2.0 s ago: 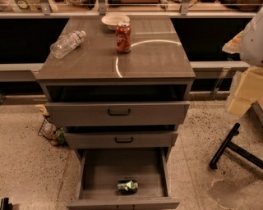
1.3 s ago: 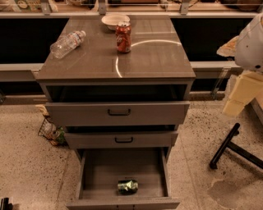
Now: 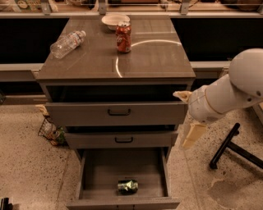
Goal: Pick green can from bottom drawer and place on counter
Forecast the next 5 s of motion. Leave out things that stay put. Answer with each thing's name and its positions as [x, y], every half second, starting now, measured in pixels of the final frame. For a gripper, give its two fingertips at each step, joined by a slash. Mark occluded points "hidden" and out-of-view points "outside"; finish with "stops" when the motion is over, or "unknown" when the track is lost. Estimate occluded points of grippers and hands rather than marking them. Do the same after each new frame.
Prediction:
robot gripper with tan fingers: [173, 94]/[184, 148] [165, 111]/[178, 161] [163, 117]/[176, 166] [160, 125]/[170, 170] [156, 129]/[161, 171] [151, 136]/[156, 174] [148, 144]/[155, 180] [145, 150]/[152, 185] [144, 153]/[151, 188] [140, 159]/[146, 192] [136, 160]/[142, 193]

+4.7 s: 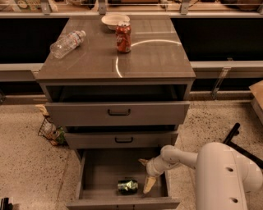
green can: [128, 187] [128, 187] [128, 187] [128, 187] [126, 185] [127, 181] [134, 177] [142, 173] [146, 170] [150, 167] [155, 156]
robot gripper with tan fingers: [139, 160]/[145, 193] [134, 161]/[140, 192] [130, 162]/[135, 194] [126, 166]/[131, 195] [124, 171]/[127, 191] [126, 173]/[128, 187] [135, 169]/[135, 183] [143, 166]/[142, 181] [147, 163]/[147, 179] [151, 159]/[150, 176] [156, 148]/[156, 167]

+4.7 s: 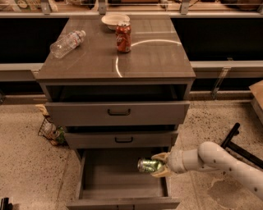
green can: [151, 166] [157, 152] [163, 138] [166, 129] [176, 112] [188, 87] [187, 67] [180, 49] [172, 39] [165, 40] [163, 47]
robot gripper with tan fingers: [152, 157]/[152, 175] [157, 143]/[157, 163] [163, 128]/[163, 150] [167, 118]/[167, 142] [178, 102]/[176, 126] [190, 77]/[189, 99] [190, 56]/[188, 78] [182, 38]/[179, 59] [175, 28]/[171, 48] [167, 29]/[164, 48] [166, 26]/[162, 56]

